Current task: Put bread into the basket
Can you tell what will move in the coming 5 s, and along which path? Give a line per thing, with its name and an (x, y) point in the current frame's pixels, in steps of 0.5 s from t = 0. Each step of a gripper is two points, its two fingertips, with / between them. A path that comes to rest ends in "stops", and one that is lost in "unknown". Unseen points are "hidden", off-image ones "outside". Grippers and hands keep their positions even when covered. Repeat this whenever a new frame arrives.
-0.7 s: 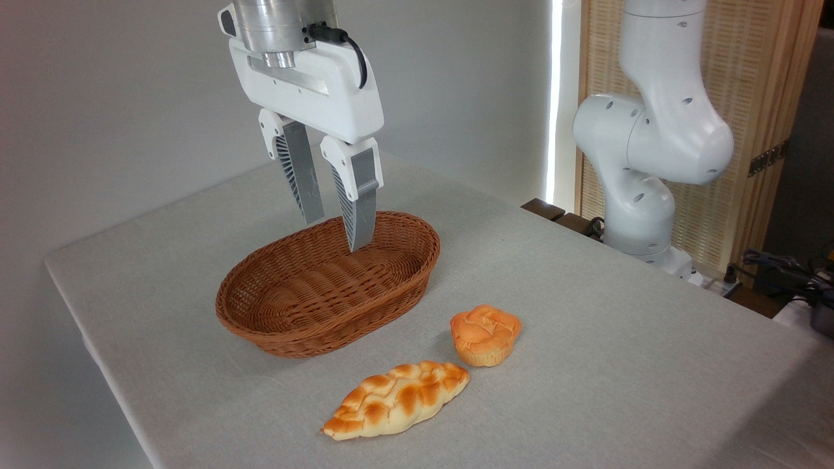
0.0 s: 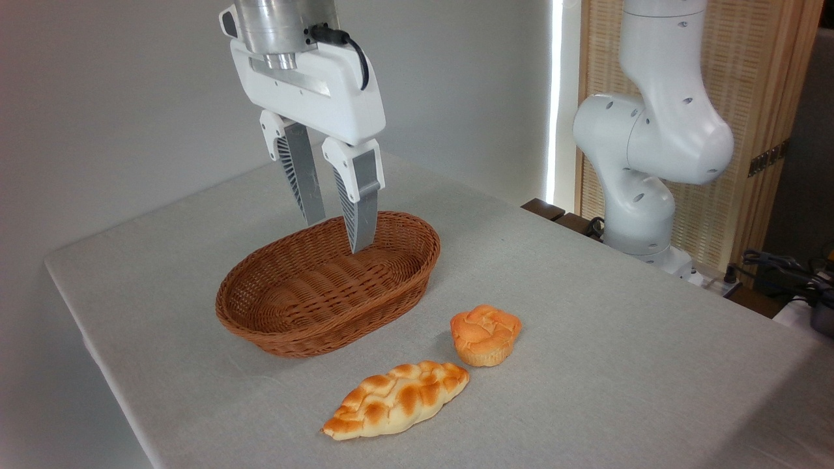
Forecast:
braided bread loaf: (396, 399) (396, 399) (396, 399) (396, 399) (397, 398) (402, 396) (406, 393) (395, 374) (361, 328) (327, 281) (335, 279)
robot gripper with grey fingers: (315, 223)/(361, 250) (343, 277)/(390, 307) (361, 332)/(408, 367) (365, 380)/(409, 418) (371, 400)/(410, 434) (376, 396)/(408, 424) (381, 393)/(406, 415) (367, 364)/(387, 381) (324, 297)/(342, 312) (281, 231)/(297, 242) (267, 245)/(291, 263)

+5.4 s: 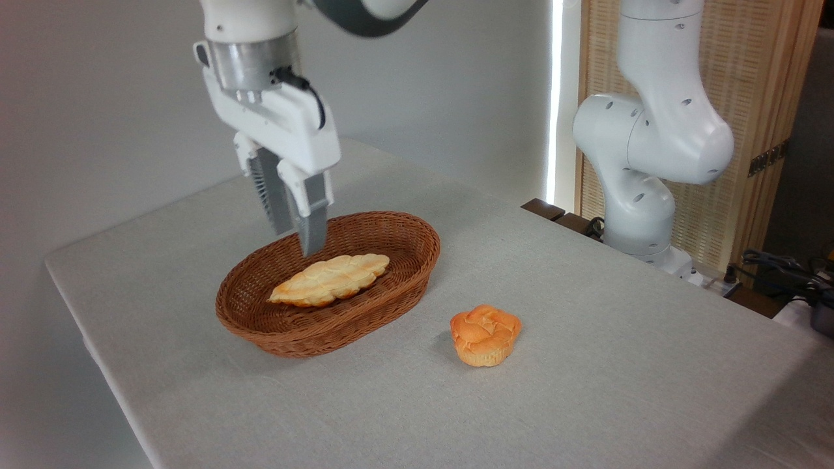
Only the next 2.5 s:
robot gripper with grey fingers: (284, 232)/(311, 254) (305, 227)/(347, 258) (308, 220)/(354, 253) (318, 221)/(365, 252) (321, 218)/(366, 249) (314, 210)/(358, 242)

